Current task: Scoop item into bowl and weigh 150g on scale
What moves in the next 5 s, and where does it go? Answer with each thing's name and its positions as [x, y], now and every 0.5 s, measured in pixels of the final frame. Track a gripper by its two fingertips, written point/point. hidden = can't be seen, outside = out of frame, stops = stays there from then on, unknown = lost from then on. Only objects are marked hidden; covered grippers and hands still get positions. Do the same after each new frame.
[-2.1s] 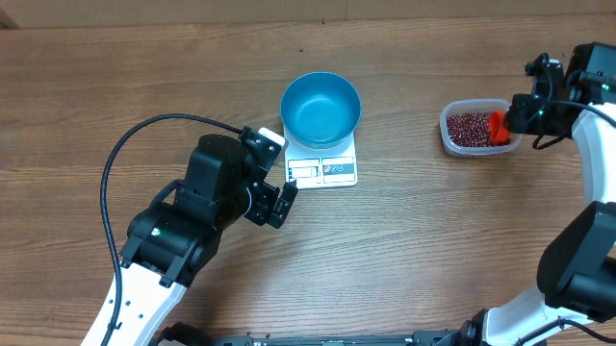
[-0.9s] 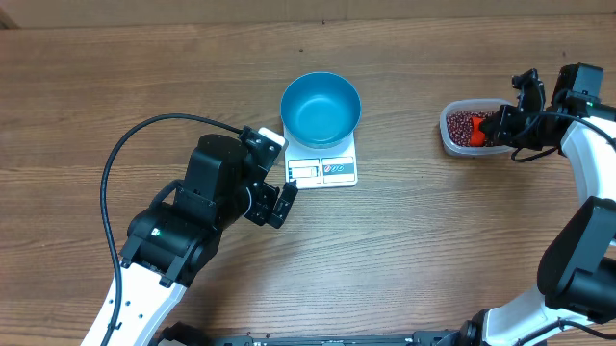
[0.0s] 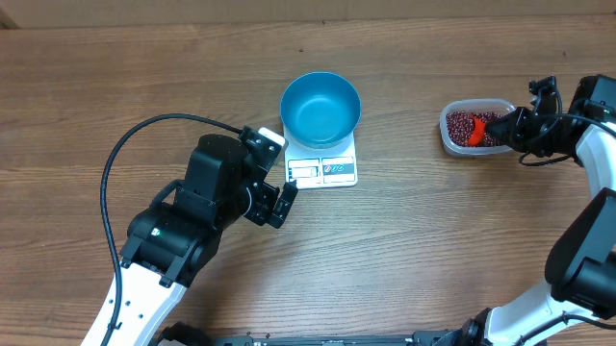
red measuring scoop: [479, 131] [480, 131] [480, 131] [483, 129] [489, 125] [476, 122] [443, 118] [407, 117] [391, 109] [369, 102] [346, 95]
robot's right gripper: [487, 129]/[487, 129] [494, 136]/[494, 136] [500, 136]/[500, 136] [506, 133]/[506, 133] [517, 132]/[517, 132] [515, 133]/[515, 133] [469, 123]/[469, 123] [436, 120]/[436, 120] [418, 110]/[418, 110] [376, 102]/[376, 102] [358, 92]/[358, 92]

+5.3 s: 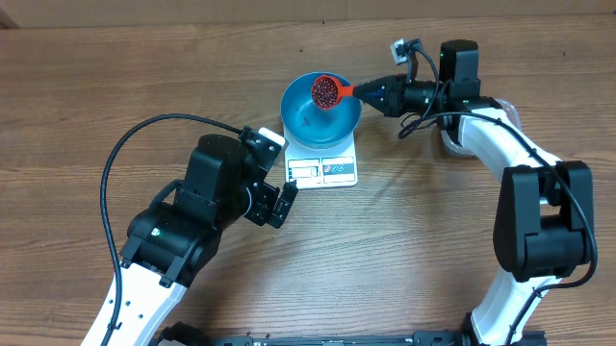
red measuring scoop: [333, 91] [331, 91] [329, 90] [329, 86] [327, 87] [335, 84] [400, 83] [464, 82] [502, 81] hidden [502, 136]
robot's right gripper: [357, 91]/[357, 91] [354, 94]/[354, 94] [351, 95]/[351, 94] [351, 90]/[351, 90] [351, 91]/[351, 91] [354, 71]/[354, 71] [429, 42]/[429, 42] [473, 72]/[473, 72] [521, 102]/[521, 102] [513, 120]/[513, 120] [504, 128]/[504, 128]

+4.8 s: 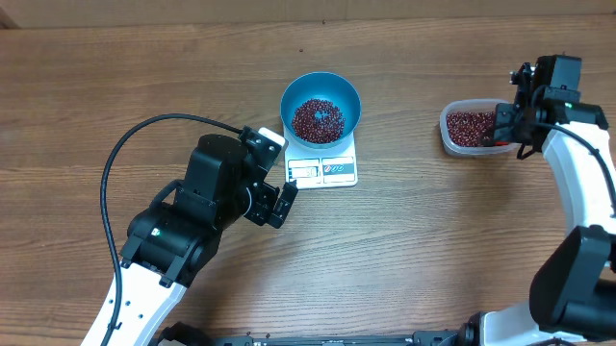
red measuring scoop: [502, 136] hidden hidden [481, 130] [477, 130] [477, 130] [480, 130] [477, 130] [479, 131] [482, 129] [479, 120]
robot's right gripper: [508, 126]/[508, 126] [498, 128]/[498, 128] [484, 129]/[484, 129] [485, 130]/[485, 130] [483, 129]/[483, 129] [485, 130]/[485, 130] [493, 133]/[493, 133] [489, 138]/[489, 138] [488, 139]/[488, 139] [502, 141]/[502, 141] [501, 132]/[501, 132]

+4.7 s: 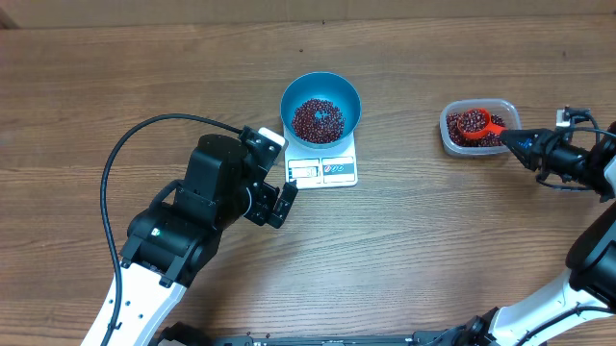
red measuring scoop: [480, 125] [478, 117] [465, 114] [436, 113] [390, 119] [358, 119] [341, 109] [335, 96] [336, 95] [335, 90] [342, 79]
robot's right gripper: [501, 136]/[501, 136] [501, 131]/[501, 131] [500, 127]/[500, 127] [457, 124]/[457, 124] [416, 127]/[416, 127] [385, 127]/[385, 127] [366, 117]/[366, 117] [359, 103]/[359, 103] [360, 103]/[360, 103] [360, 103]/[360, 102] [359, 94]/[359, 94]

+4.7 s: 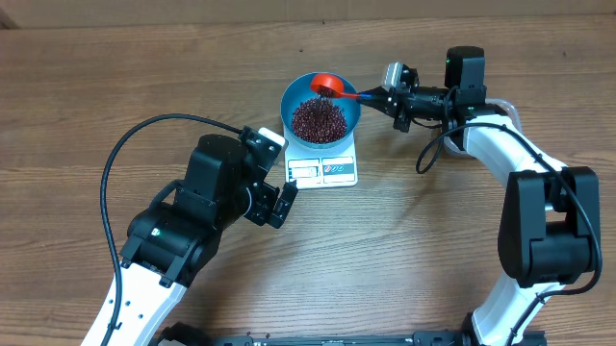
red measuring scoop: [334, 87] [348, 73] [362, 59] [369, 53] [421, 39] [455, 47] [492, 86] [499, 110] [487, 124] [480, 129] [474, 131]
robot's right gripper: [360, 97]/[360, 97] [359, 94]/[359, 94] [388, 71]/[388, 71] [399, 67]/[400, 67] [448, 57]/[448, 57] [475, 67]/[475, 67] [510, 103]/[510, 103] [501, 125]/[501, 125] [491, 135]/[491, 135] [480, 137]/[481, 137] [474, 142]/[474, 142]

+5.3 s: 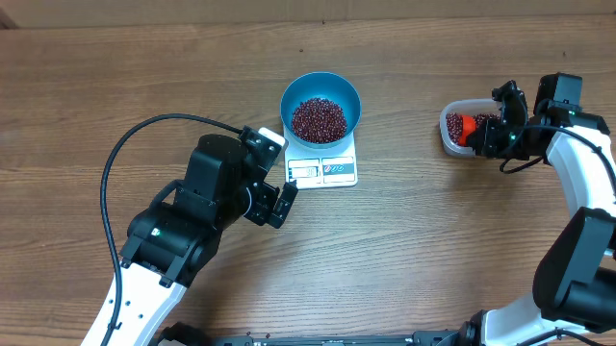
red measuring scoop: [470, 132] [472, 130] [473, 129] [473, 129] [473, 129] [483, 128] [490, 125] [487, 115] [474, 104] [426, 105] [388, 107]
robot's right gripper: [468, 141]/[468, 141] [480, 141]/[480, 141] [479, 142]/[479, 142] [478, 139]/[478, 139] [474, 139]/[474, 139] [490, 139]/[490, 139] [500, 137]/[500, 137] [497, 129]/[497, 129] [484, 123]/[484, 123] [431, 123]/[431, 123] [398, 120]/[398, 120]

